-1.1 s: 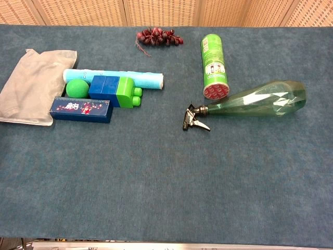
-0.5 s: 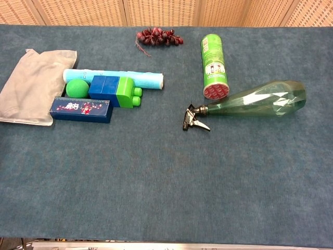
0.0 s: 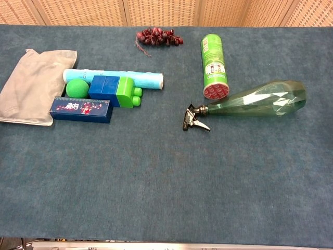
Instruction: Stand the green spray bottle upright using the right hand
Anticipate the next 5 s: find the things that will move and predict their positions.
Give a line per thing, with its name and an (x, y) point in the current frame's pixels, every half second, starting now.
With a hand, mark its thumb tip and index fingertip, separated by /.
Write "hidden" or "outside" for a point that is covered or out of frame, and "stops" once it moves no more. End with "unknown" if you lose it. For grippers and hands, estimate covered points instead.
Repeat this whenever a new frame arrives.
green spray bottle: (256, 103) (256, 103) (256, 103) (256, 103) (256, 103) (256, 103) (256, 103) (256, 103) (257, 104) (257, 102) (254, 94)
right robot hand: outside (320, 97)/(304, 47) (297, 106)/(277, 59) (277, 115)/(254, 73) (266, 120)/(243, 80) (256, 122)/(234, 84) (249, 122)/(228, 85) (247, 121)/(229, 90) (247, 119)/(234, 94) (248, 116)/(237, 89) (249, 110)/(241, 76)

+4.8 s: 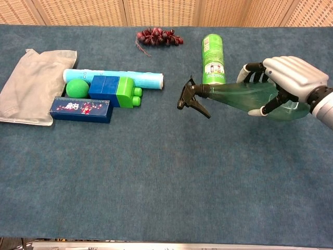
green spray bottle: (255, 99) (252, 87) (257, 91) (270, 80) (281, 72) (280, 75) (281, 77) (285, 79) (290, 82) stops
right robot hand: (249, 113)/(238, 82) (250, 106)/(247, 67) (256, 113)/(257, 70) (265, 103)/(278, 63) (271, 95)/(295, 59) (271, 95)/(294, 62) (271, 97)/(295, 64) (272, 102)/(295, 65) (282, 104)/(300, 55) (300, 99)/(320, 55) outside

